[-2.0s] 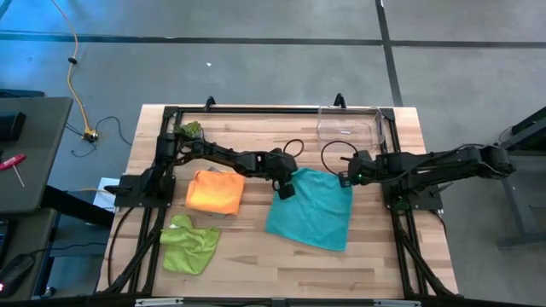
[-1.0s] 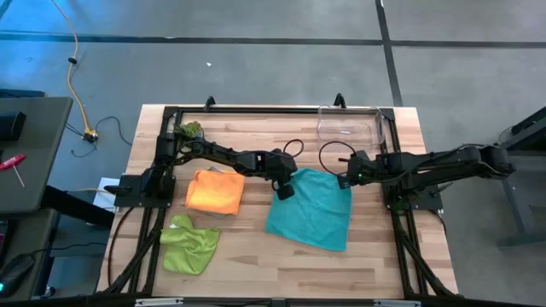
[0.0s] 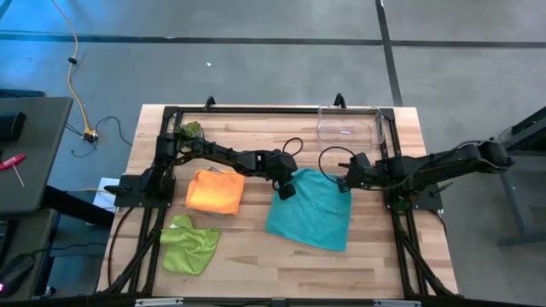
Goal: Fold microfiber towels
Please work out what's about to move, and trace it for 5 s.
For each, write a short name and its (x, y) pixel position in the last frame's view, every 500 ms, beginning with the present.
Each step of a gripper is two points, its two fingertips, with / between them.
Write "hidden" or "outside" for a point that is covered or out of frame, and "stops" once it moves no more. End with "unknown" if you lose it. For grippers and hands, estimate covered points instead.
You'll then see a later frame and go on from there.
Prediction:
teal microfiber towel: (311, 207) (311, 207) (311, 205) (309, 201) (308, 197) (305, 204) (302, 210) (301, 213) (300, 212) (301, 212) (303, 205)
robot's left gripper: (293, 177)/(293, 178) (295, 173)/(295, 173) (293, 173)/(293, 173) (294, 167)/(294, 168) (293, 160)/(293, 160) (296, 170)/(296, 170) (280, 182)/(280, 182) (274, 205)/(274, 205) (274, 199)/(274, 201) (278, 193)/(278, 194) (281, 172)/(281, 173)
robot's right gripper: (344, 178)/(344, 178) (342, 174)/(342, 174) (345, 174)/(345, 174) (346, 178)/(346, 178) (342, 183)/(342, 183) (343, 199)/(343, 199) (338, 207)/(338, 207) (334, 226)/(334, 226) (335, 224)/(335, 224) (340, 215)/(340, 215) (345, 199)/(345, 199)

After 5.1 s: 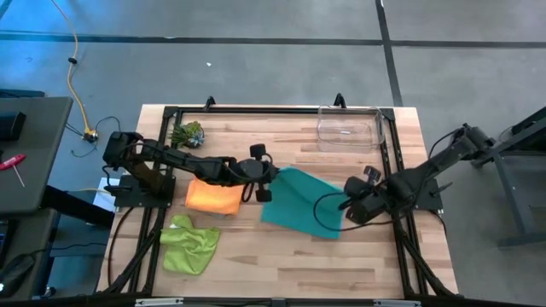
robot's left gripper: (281, 171)/(281, 171) (281, 173)/(281, 173) (279, 175)/(279, 175) (276, 190)/(276, 190) (274, 200)/(274, 200) (271, 201)/(270, 206) (275, 189)/(273, 199) (284, 169)/(285, 179) (277, 167)/(279, 173) (280, 186)/(280, 186) (279, 193)/(279, 193)
robot's right gripper: (347, 194)/(347, 194) (351, 183)/(351, 183) (347, 193)/(347, 193) (341, 206)/(341, 206) (339, 216)/(339, 216) (336, 221)/(338, 217) (340, 211)/(347, 199) (337, 194)/(345, 183) (325, 182)/(330, 178) (311, 196)/(311, 196) (309, 201)/(309, 201)

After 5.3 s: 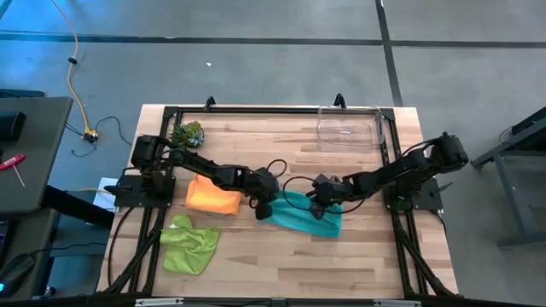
robot's left gripper: (276, 198)/(276, 198) (274, 217)/(274, 217) (275, 193)/(275, 193) (274, 187)/(274, 187) (274, 187)/(274, 187) (270, 188)/(270, 188) (276, 198)/(276, 198) (276, 213)/(276, 213) (275, 206)/(275, 206) (269, 204)/(269, 204) (265, 225)/(265, 225)

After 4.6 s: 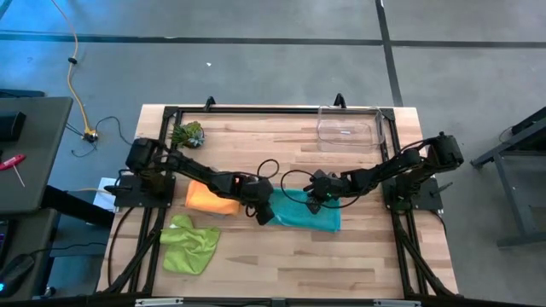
robot's left gripper: (269, 205)/(269, 205) (264, 227)/(264, 227) (272, 200)/(272, 200) (276, 205)/(276, 205) (282, 208)/(282, 208) (281, 208)/(281, 208) (281, 208)/(281, 208) (284, 207)/(284, 207) (286, 201)/(286, 201) (280, 174)/(280, 174) (279, 169)/(279, 169)
robot's right gripper: (308, 196)/(308, 196) (308, 196)/(308, 196) (306, 194)/(306, 194) (323, 189)/(323, 189) (329, 191)/(329, 191) (341, 197)/(351, 193) (336, 213)/(346, 211) (332, 213)/(343, 211) (332, 212)/(340, 211) (338, 210)/(339, 210) (340, 205)/(340, 205)

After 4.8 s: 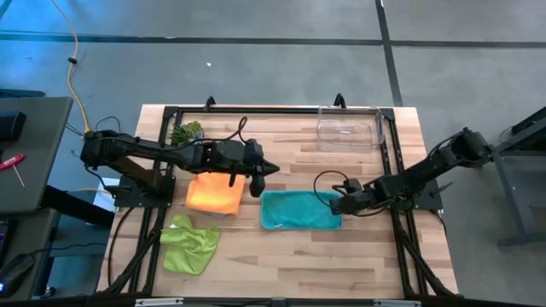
teal microfiber towel: (301, 211) (304, 208) (304, 208) (301, 208) (295, 208) (289, 207) (284, 209) stops
robot's left gripper: (279, 170)/(279, 170) (280, 168)/(280, 168) (279, 167)/(279, 167) (279, 161)/(279, 161) (278, 153)/(278, 153) (282, 150)/(282, 150) (280, 144)/(280, 144) (279, 143)/(279, 143) (278, 143)/(278, 143) (262, 138)/(262, 138) (260, 160)/(260, 161)
robot's right gripper: (340, 208)/(340, 208) (341, 205)/(341, 205) (340, 205)/(340, 205) (336, 206)/(336, 206) (325, 204)/(325, 204) (305, 195)/(305, 195) (277, 204)/(277, 204) (272, 205)/(272, 205) (274, 204)/(280, 198) (310, 201)/(317, 193) (307, 193)/(313, 188)

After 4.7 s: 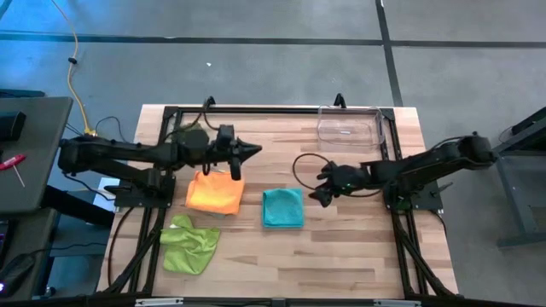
robot's left gripper: (262, 147)/(262, 147) (259, 159)/(260, 161) (259, 157)/(260, 168) (259, 160)/(260, 173) (259, 160)/(260, 173) (259, 161)/(260, 174) (258, 164)/(259, 176) (258, 161)/(260, 174) (258, 161)/(260, 174) (258, 159)/(259, 172) (250, 138)/(250, 151)
robot's right gripper: (309, 196)/(315, 190) (307, 195)/(312, 189) (307, 195)/(312, 189) (306, 194)/(312, 189) (306, 194)/(312, 189) (306, 194)/(312, 190) (317, 198)/(326, 196) (302, 207)/(311, 205) (293, 210)/(303, 209) (290, 212)/(298, 211) (296, 203)/(297, 203)

